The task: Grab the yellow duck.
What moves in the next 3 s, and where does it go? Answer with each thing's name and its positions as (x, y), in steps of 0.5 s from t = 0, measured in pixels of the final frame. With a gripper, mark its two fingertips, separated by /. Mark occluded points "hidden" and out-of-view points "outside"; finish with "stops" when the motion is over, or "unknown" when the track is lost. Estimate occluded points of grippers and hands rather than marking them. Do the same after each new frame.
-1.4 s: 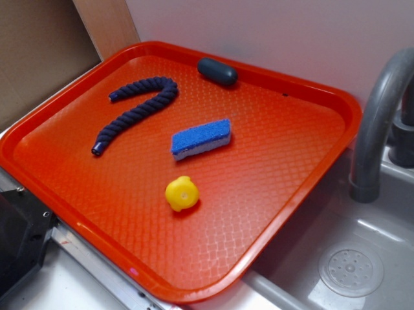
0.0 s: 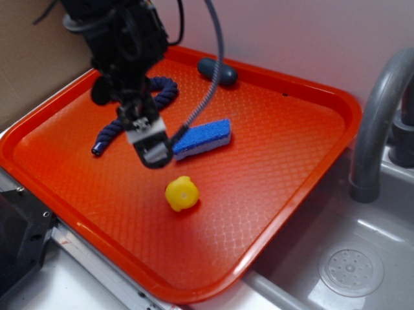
yellow rubber duck: (182, 193) (181, 193) (180, 193) (186, 188) (187, 187) (125, 99) (87, 46)
robot's right gripper: (154, 105)/(169, 143) (174, 142)/(187, 182) (179, 169)/(189, 210) (184, 183)/(190, 213) (184, 184)/(191, 212) (134, 116)/(149, 138) (51, 35)/(74, 47)

